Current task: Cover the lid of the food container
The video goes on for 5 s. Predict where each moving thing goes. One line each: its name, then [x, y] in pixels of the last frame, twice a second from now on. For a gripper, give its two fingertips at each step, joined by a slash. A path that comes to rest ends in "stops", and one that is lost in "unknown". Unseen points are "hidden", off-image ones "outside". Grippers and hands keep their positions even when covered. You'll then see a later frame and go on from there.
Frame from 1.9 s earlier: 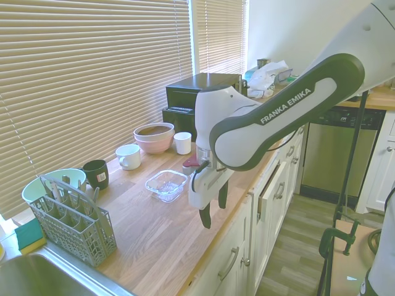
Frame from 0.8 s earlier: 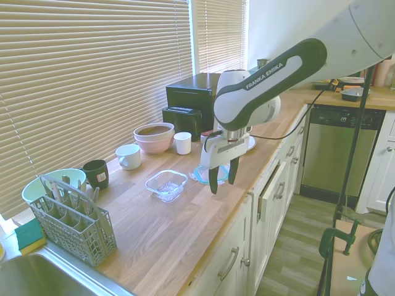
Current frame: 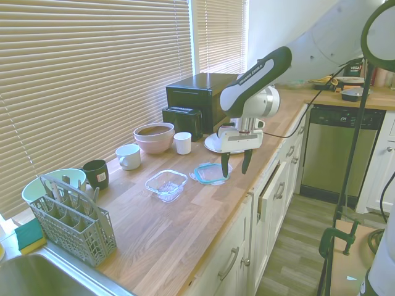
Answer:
clear lid with teal rim: [212, 173] [212, 173] [212, 173] [212, 173] [212, 173] [210, 174] [208, 174] [208, 174] [209, 171] [209, 164] [206, 156]
gripper: [241, 173]/[225, 176] [247, 172]/[231, 174] [240, 166]/[224, 167] [232, 170]/[216, 171] [232, 171]/[216, 171] [230, 170]/[219, 170] [226, 170]/[222, 170] [223, 170]/[223, 170] [222, 161]/[222, 161] [220, 150]/[220, 150] [215, 141]/[215, 141]

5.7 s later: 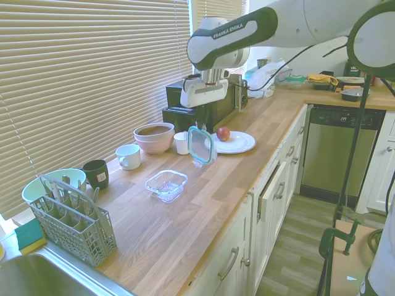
clear lid with teal rim: [201, 145] [194, 144] [189, 146] [184, 151] [180, 155] [176, 158] [171, 162] [169, 166] [169, 170] [169, 175] [169, 176]
gripper: [202, 127]/[202, 127] [195, 126]/[195, 126] [189, 129]/[189, 129] [183, 131]/[183, 131] [179, 137]/[179, 137] [174, 140]/[174, 140] [166, 145]/[166, 145] [158, 161]/[158, 161] [154, 170]/[154, 170] [153, 175]/[153, 175] [153, 180]/[153, 180]

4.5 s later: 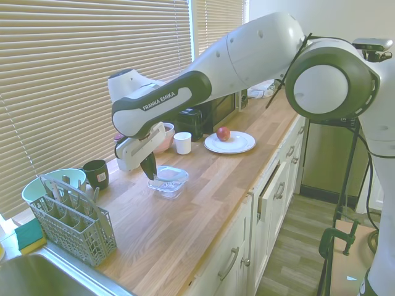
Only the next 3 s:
gripper: [153, 174]/[153, 174] [153, 180]/[153, 180] [154, 182]/[154, 182] [155, 181]/[155, 181] [155, 180]/[153, 182] [156, 172]/[148, 180] [175, 163]/[161, 177]

